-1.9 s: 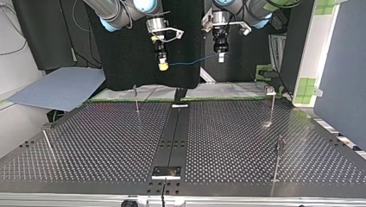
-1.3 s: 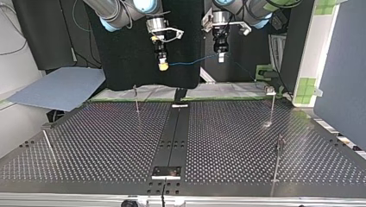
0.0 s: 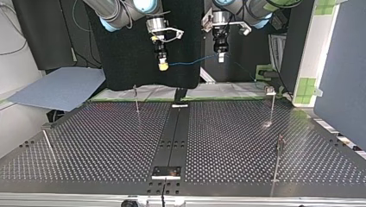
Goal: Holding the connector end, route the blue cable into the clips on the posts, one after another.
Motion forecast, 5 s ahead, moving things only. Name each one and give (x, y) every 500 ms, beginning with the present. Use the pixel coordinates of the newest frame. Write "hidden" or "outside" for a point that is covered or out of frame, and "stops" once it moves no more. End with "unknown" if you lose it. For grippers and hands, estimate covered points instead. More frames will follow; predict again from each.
blue cable: (214, 56) (214, 56) (214, 56) (214, 56) (214, 56) (214, 56) (214, 56) (214, 56) (215, 55) (218, 58) (222, 69)
robot's left gripper: (220, 60) (220, 60) (220, 60) (220, 60) (220, 60) (220, 60) (220, 60) (221, 60) (224, 59) (229, 59) (236, 72)
robot's right gripper: (164, 66) (164, 66) (164, 66) (164, 66) (164, 66) (164, 66) (164, 66) (161, 70) (161, 65) (165, 75) (168, 83)

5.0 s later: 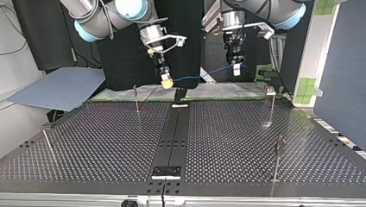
blue cable: (222, 69) (228, 78) (235, 87) (246, 99) (257, 110) (262, 116) (266, 120) (267, 122) (266, 124) (265, 126) (265, 128)
robot's left gripper: (236, 72) (245, 81) (259, 90) (272, 103) (294, 122) (298, 129) (301, 135) (302, 140) (301, 145) (301, 153) (297, 157)
robot's right gripper: (168, 83) (174, 91) (186, 95) (199, 102) (205, 117) (215, 120) (221, 124) (219, 128) (217, 129) (215, 132) (212, 136)

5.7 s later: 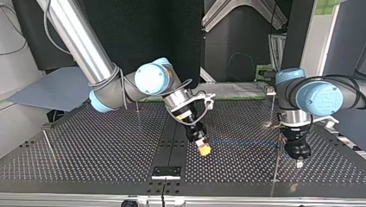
robot's left gripper: (298, 164) (300, 166) (303, 155) (291, 132) (288, 113) (290, 114) (295, 125) (289, 123) (289, 124) (287, 124) (268, 123)
robot's right gripper: (205, 146) (205, 145) (204, 145) (202, 147) (201, 147) (202, 146) (201, 146) (201, 147) (200, 147) stops

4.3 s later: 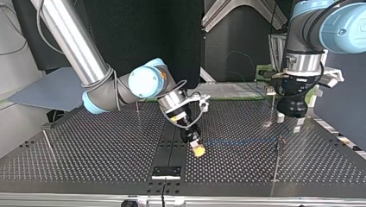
robot's left gripper: (288, 124) (275, 122) (261, 131) (253, 134) (254, 146) (249, 144) (250, 145) (254, 145) (255, 145) (253, 144) (239, 134)
robot's right gripper: (199, 147) (198, 147) (199, 147) (198, 148) (198, 148) (197, 148) (198, 147) (198, 147) (197, 147) (196, 147) (188, 133)

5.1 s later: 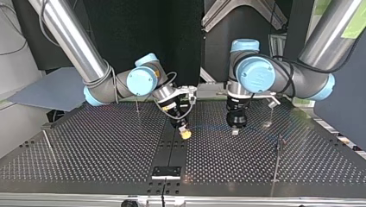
blue cable: (261, 127) (257, 126) (254, 124) (252, 124) (250, 124) (247, 122) (245, 117) (239, 116) (232, 116) (227, 117) (222, 119)
robot's left gripper: (234, 131) (215, 117) (204, 105) (194, 98) (191, 92) (186, 82) (181, 77) (173, 76) (166, 74) (154, 73) (149, 75)
robot's right gripper: (186, 131) (178, 118) (174, 109) (168, 101) (161, 90) (157, 84) (150, 77) (142, 76) (133, 72) (124, 72) (121, 74)

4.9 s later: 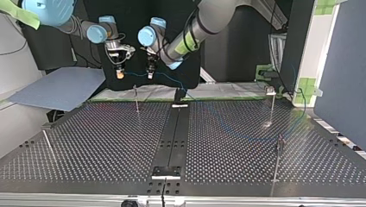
blue cable: (223, 118) (220, 120) (220, 116) (221, 117) (229, 105) stops
robot's left gripper: (149, 76) (144, 81) (145, 81) (145, 82) (144, 85) (144, 88) (145, 87) (147, 92) (144, 96) (147, 102) (151, 106)
robot's right gripper: (121, 73) (119, 75) (117, 80) (113, 83) (113, 85) (112, 83) (111, 85) (111, 87) (111, 94) (111, 97) (111, 100)

